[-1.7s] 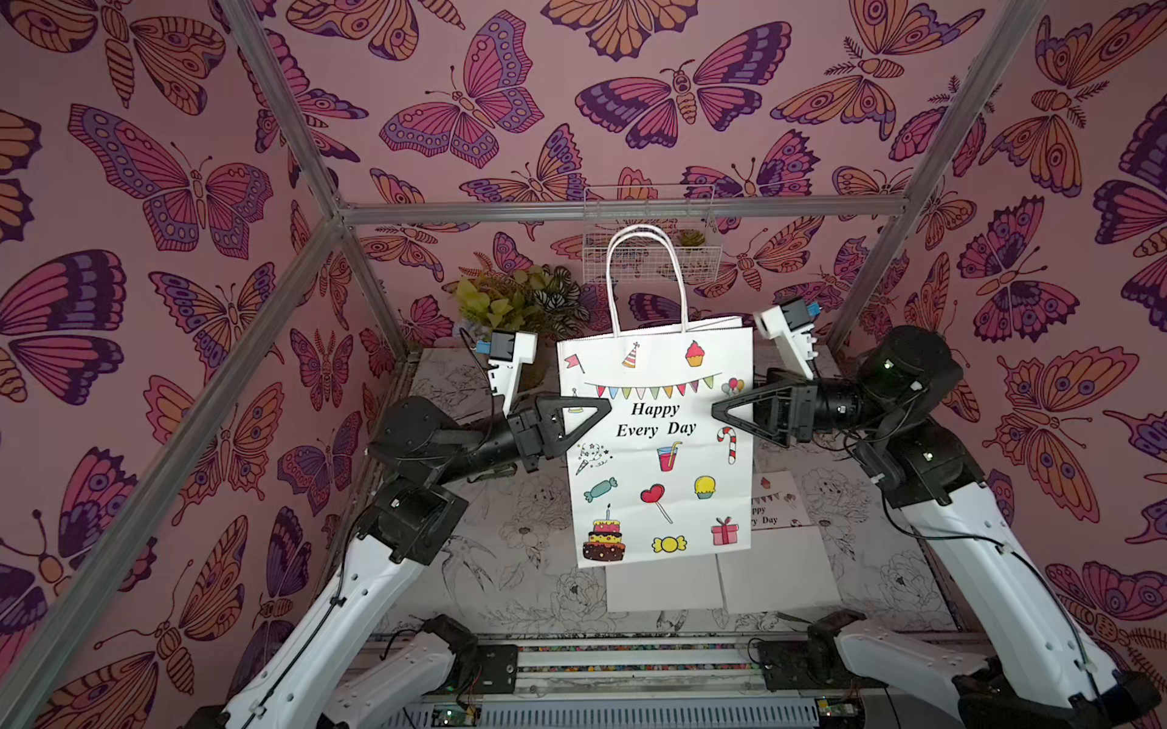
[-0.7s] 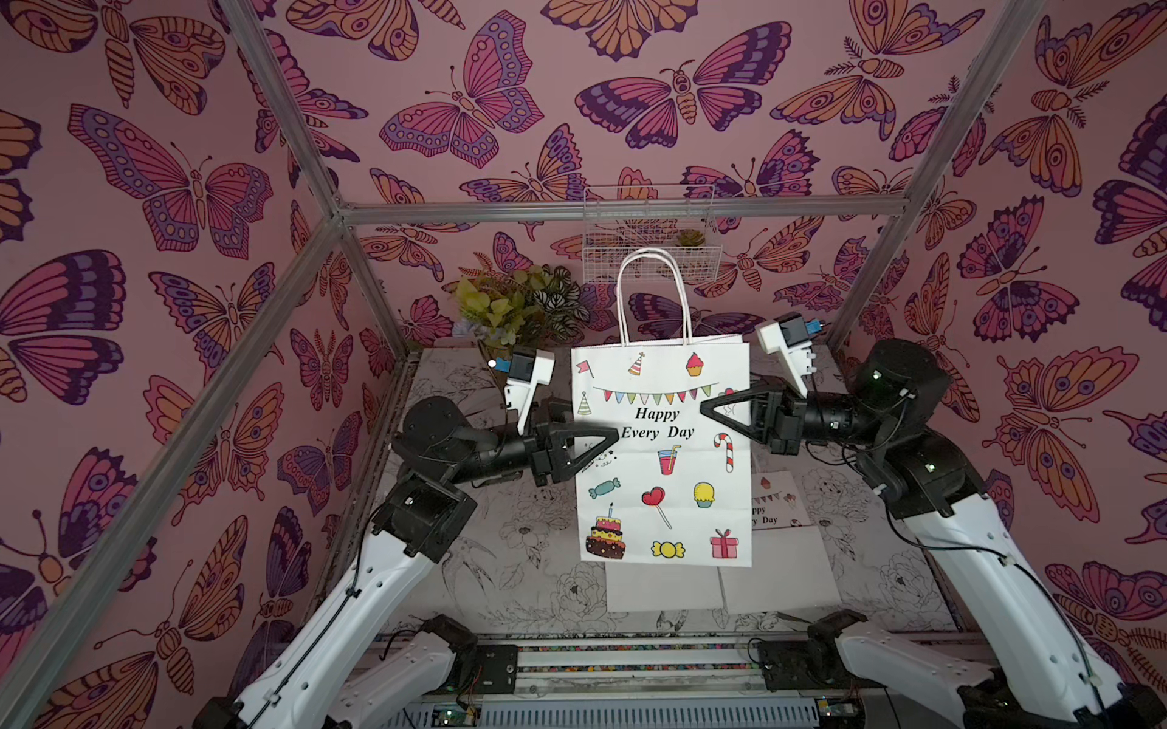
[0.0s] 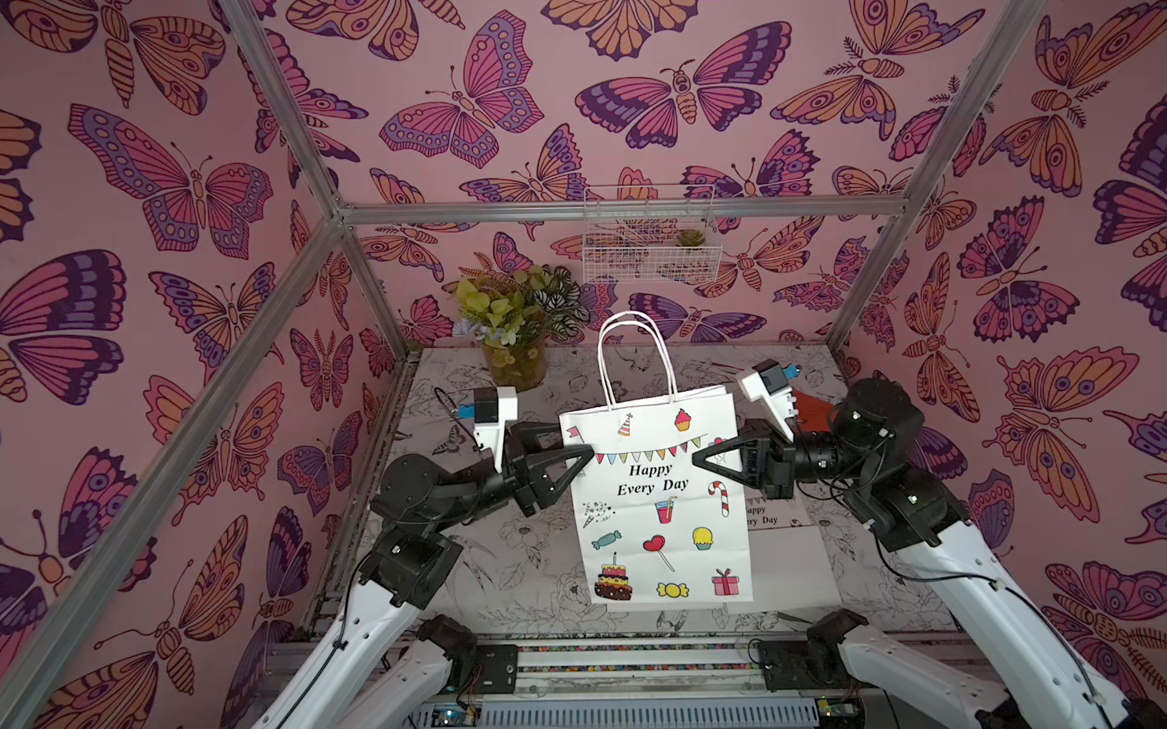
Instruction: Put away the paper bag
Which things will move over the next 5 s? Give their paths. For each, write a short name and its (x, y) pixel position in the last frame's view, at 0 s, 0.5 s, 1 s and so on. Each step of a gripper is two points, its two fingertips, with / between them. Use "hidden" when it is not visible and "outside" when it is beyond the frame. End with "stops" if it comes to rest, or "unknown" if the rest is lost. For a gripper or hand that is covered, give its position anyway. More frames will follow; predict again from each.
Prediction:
robot's left gripper: (582, 428)/(592, 450) (596, 422)/(602, 443) (602, 440)/(602, 441) (606, 442)/(606, 443) (607, 448)/(607, 449) (607, 443)/(604, 458) (607, 444)/(604, 464) (614, 459)/(612, 474) (609, 475)/(608, 476) (604, 465)/(604, 466) (600, 473)/(596, 499)
robot's right gripper: (692, 459)/(692, 459) (688, 461)/(688, 461) (684, 454)/(681, 446) (710, 451)/(693, 414) (676, 426)/(672, 418) (679, 426)/(679, 425) (671, 425)/(671, 425) (675, 410)/(675, 410) (678, 429)/(673, 416) (680, 443)/(679, 442) (677, 440)/(677, 439)

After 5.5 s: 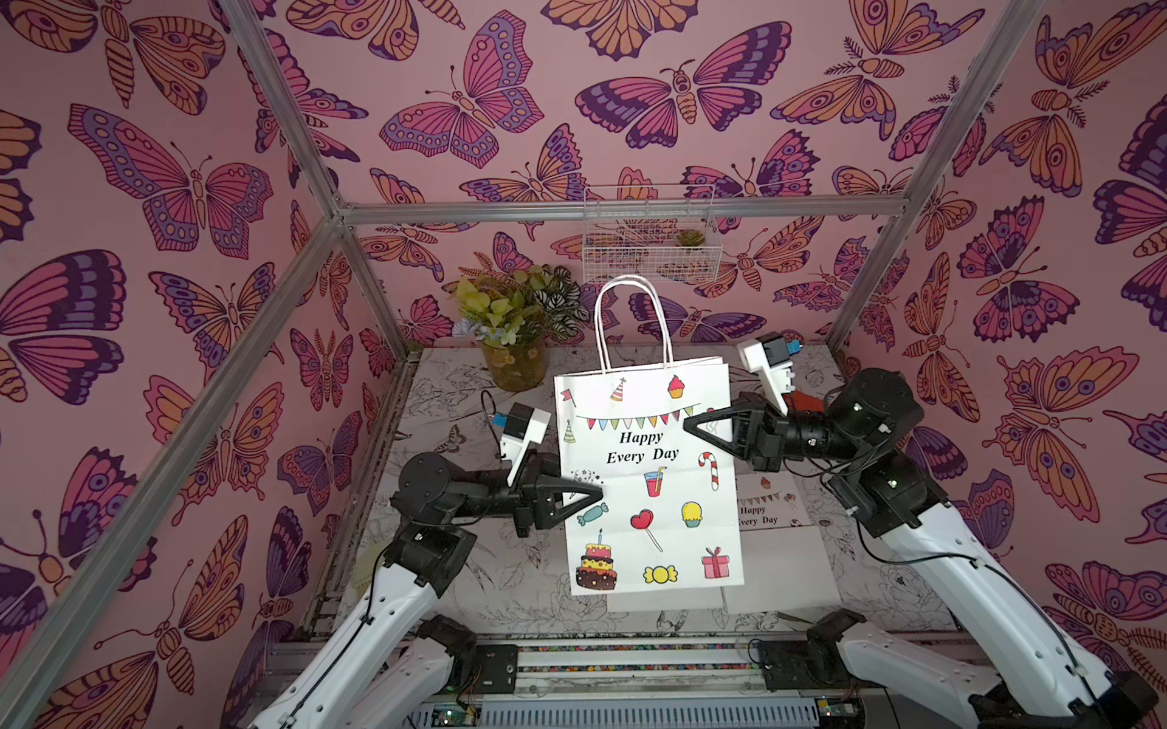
white printed paper bag: (649, 474) (647, 465) (644, 456) (642, 447) stops
robot's left gripper: (603, 481)/(601, 493) (594, 467)/(594, 468) (593, 468)/(594, 469) (594, 469)/(593, 488) (593, 480)/(593, 481) (593, 482)/(593, 483) (592, 481)/(592, 488) (594, 481)/(592, 503) (595, 485)/(594, 502) stops
robot's right gripper: (684, 423)/(684, 423) (694, 447)/(687, 432) (684, 455)/(684, 455) (687, 446)/(687, 445) (689, 449)/(687, 443) (681, 475)/(677, 464) (678, 473)/(678, 473) (679, 473)/(679, 472) (684, 470)/(684, 469) (679, 466)/(679, 465) (686, 481)/(683, 466)

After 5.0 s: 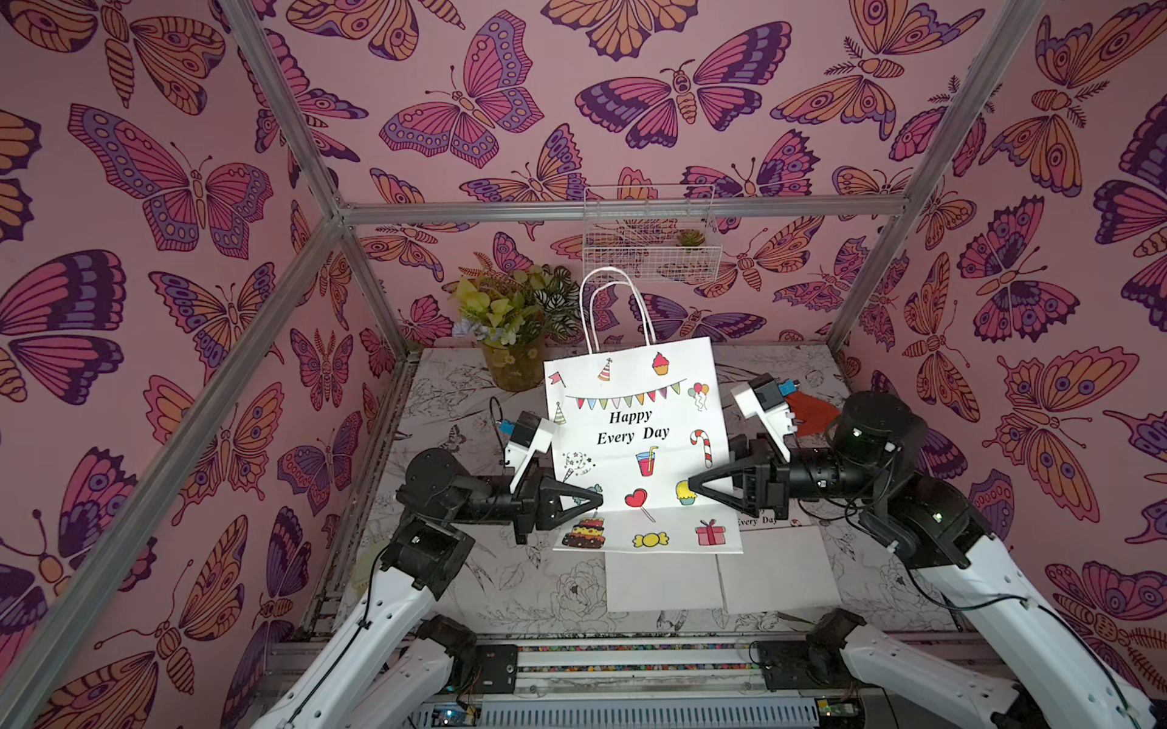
white printed paper bag: (640, 443) (638, 448) (631, 459) (632, 461) (626, 451) (622, 448) (623, 447) (621, 449) (620, 456) stops
robot's left gripper: (601, 498)/(601, 499) (599, 502)/(599, 503) (598, 482)/(597, 495) (583, 448)/(583, 449) (579, 445)/(579, 446) (574, 439)/(575, 443) (576, 438)/(576, 439) (575, 432)/(576, 441) (569, 428)/(569, 428) stops
robot's right gripper: (688, 483)/(685, 467) (679, 493)/(678, 486) (674, 499)/(674, 499) (674, 502)/(674, 502) (676, 463)/(675, 456) (670, 448)/(670, 448) (685, 421)/(684, 416) (678, 418)/(678, 418) (679, 433)/(679, 433) (676, 411)/(673, 405) (669, 393)/(669, 392)

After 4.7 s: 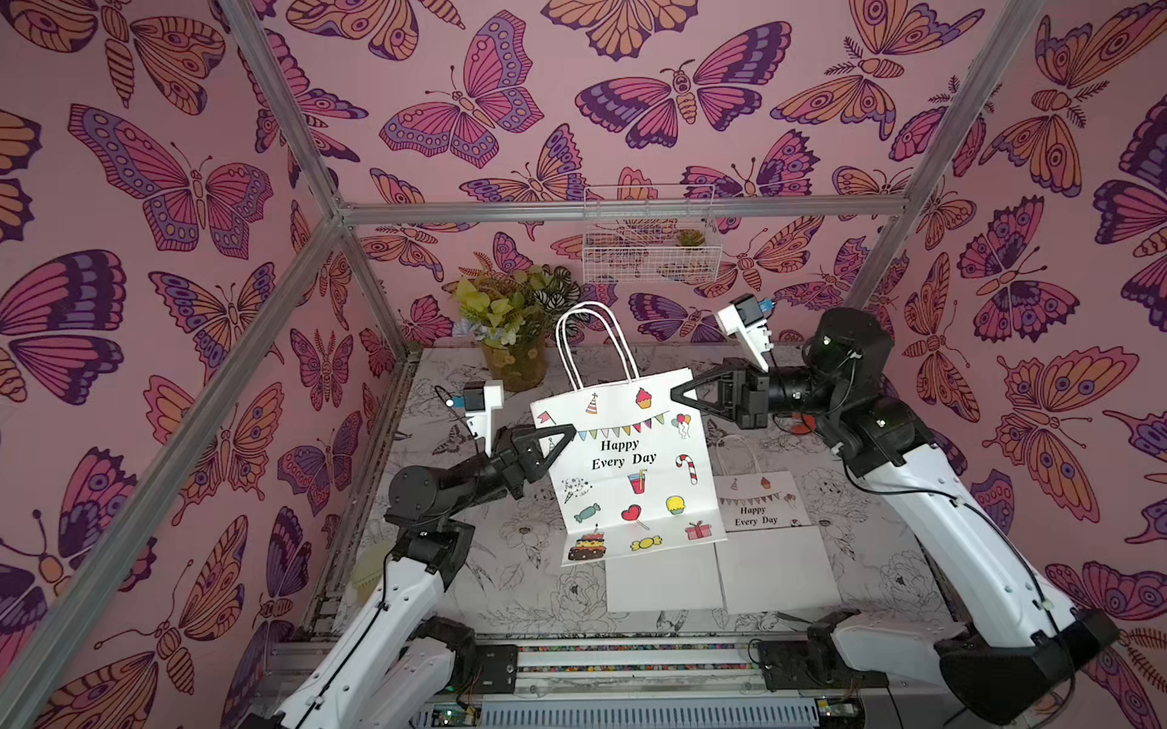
white printed paper bag: (624, 463) (626, 454) (630, 442) (631, 445) (631, 443) (632, 443) (633, 443) (634, 440) (637, 428) (638, 422) (638, 417)
robot's left gripper: (573, 428)/(573, 428) (578, 431)/(579, 443) (585, 450)/(585, 450) (585, 449)/(585, 450) (586, 450)/(586, 451) (585, 450)/(585, 450) (585, 450)/(585, 451) (585, 448)/(586, 460) (588, 464)/(587, 471) stops
robot's right gripper: (671, 394)/(671, 393) (670, 390)/(670, 390) (679, 372)/(679, 372) (692, 360)/(688, 354) (687, 361)/(687, 360) (682, 427)/(680, 422) (683, 452)/(680, 442) (680, 462)/(680, 462) (688, 441)/(688, 441) (696, 467)/(683, 452) (704, 503)/(686, 473)

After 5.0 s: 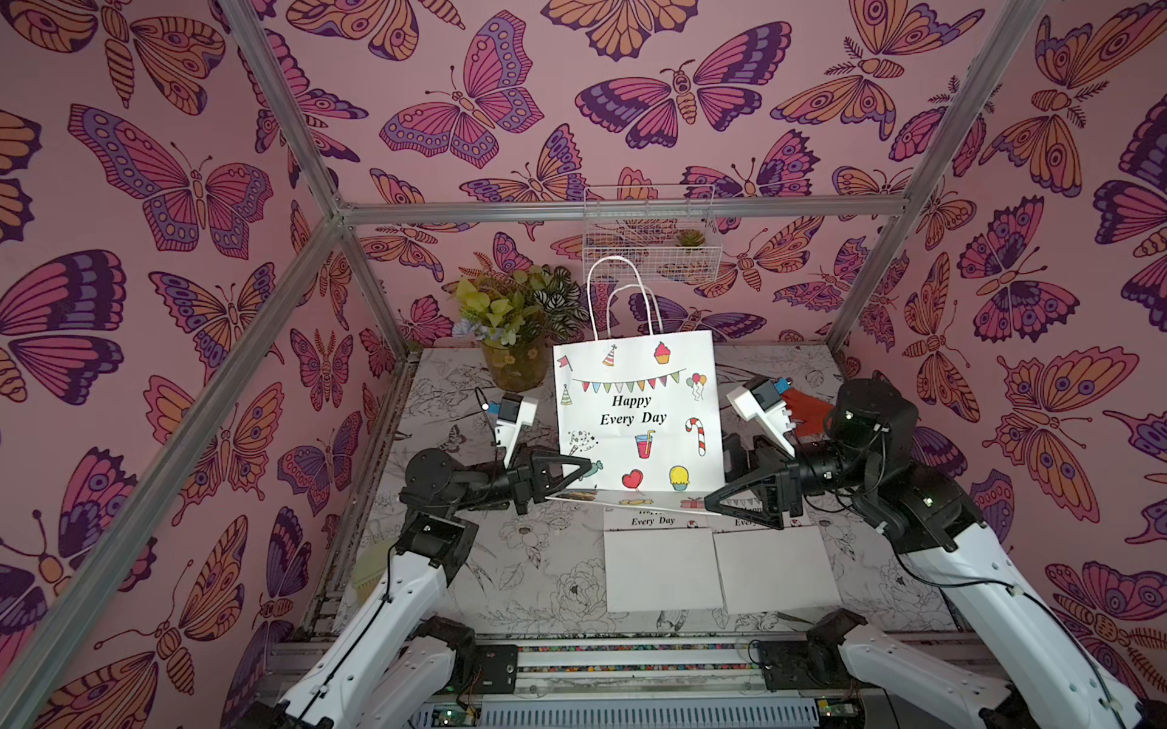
robot's left gripper: (589, 462)/(589, 463) (589, 460)/(589, 461) (588, 460)/(588, 460) (581, 453)/(581, 469) (572, 453)/(570, 487) (587, 463)/(585, 486) (591, 470)/(591, 476) (591, 461)/(591, 474) stops
robot's right gripper: (704, 503)/(686, 473) (690, 517)/(684, 486) (670, 473)/(671, 458) (670, 459)/(670, 458) (676, 462)/(676, 462) (667, 452)/(667, 452) (673, 457)/(673, 457) (668, 467)/(668, 466) (666, 467)/(666, 467) (666, 465)/(665, 449) (661, 448)/(661, 447)

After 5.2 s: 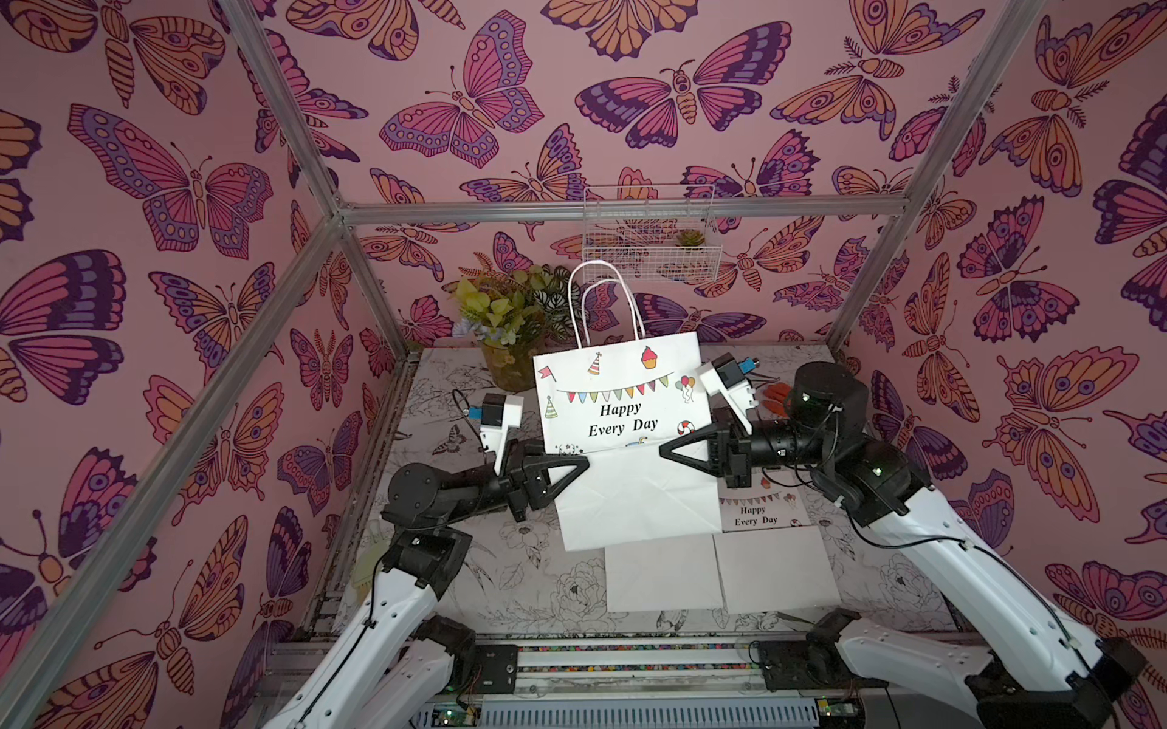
white printed paper bag: (629, 437) (627, 434) (627, 434) (622, 449) (596, 484) (557, 528) (550, 531) (556, 531) stops
robot's left gripper: (586, 452)/(587, 462) (588, 450)/(588, 451) (588, 449)/(588, 450) (593, 444)/(593, 445) (574, 478)/(574, 478) (539, 520)/(540, 520) (535, 512)/(536, 512) (533, 519)/(535, 519) (521, 526)/(522, 525) stops
robot's right gripper: (659, 451)/(659, 450) (660, 459)/(659, 446) (661, 447)/(661, 447) (667, 458)/(685, 430) (692, 455)/(732, 438) (695, 461)/(733, 446) (689, 456)/(722, 444) (707, 454)/(743, 447) (719, 448)/(755, 441) stops

